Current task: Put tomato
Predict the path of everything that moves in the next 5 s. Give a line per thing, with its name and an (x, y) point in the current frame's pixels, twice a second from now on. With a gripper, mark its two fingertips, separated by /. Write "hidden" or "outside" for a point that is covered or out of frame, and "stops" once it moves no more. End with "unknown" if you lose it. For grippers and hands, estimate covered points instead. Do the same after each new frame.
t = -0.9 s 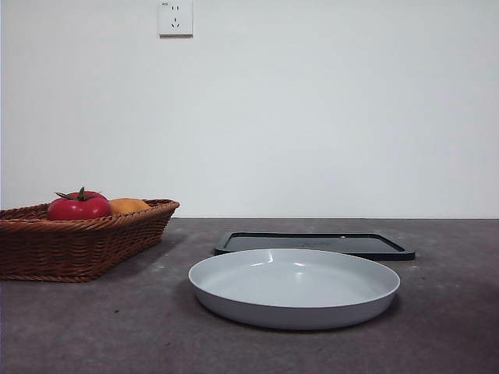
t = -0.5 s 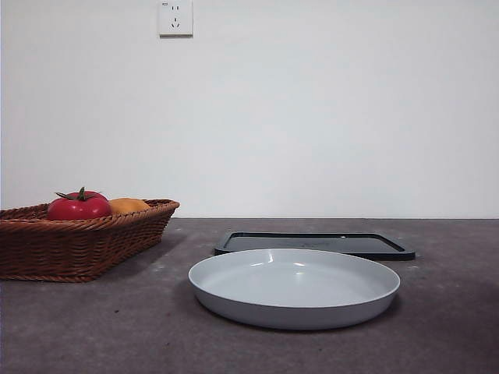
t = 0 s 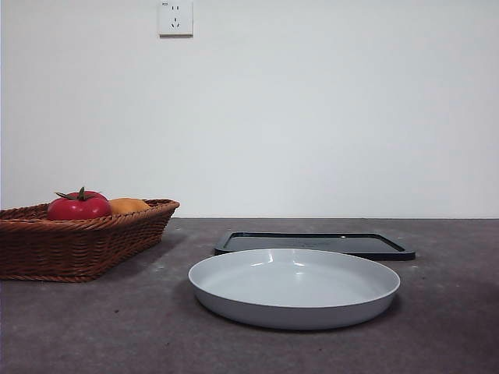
black gripper: outside outside outside outside outside outside (0, 55)/(6, 23) (0, 43)/(23, 12) (0, 107)/(41, 84) (28, 148)/(86, 131) (45, 195)/(111, 188)

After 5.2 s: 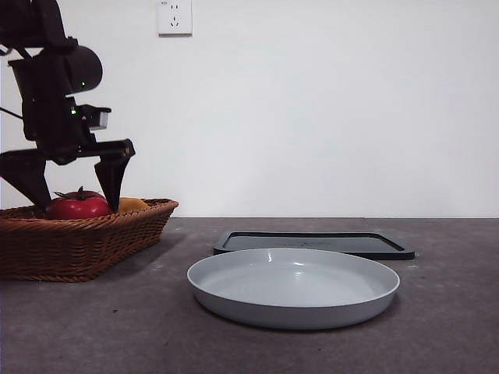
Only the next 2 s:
red tomato: (80, 215) (72, 215) (106, 154) (226, 116) (294, 169)
black gripper: (49, 213)/(115, 212) (46, 219)/(109, 222) (80, 159)/(146, 163) (197, 127)/(275, 123) (261, 176)/(349, 180)

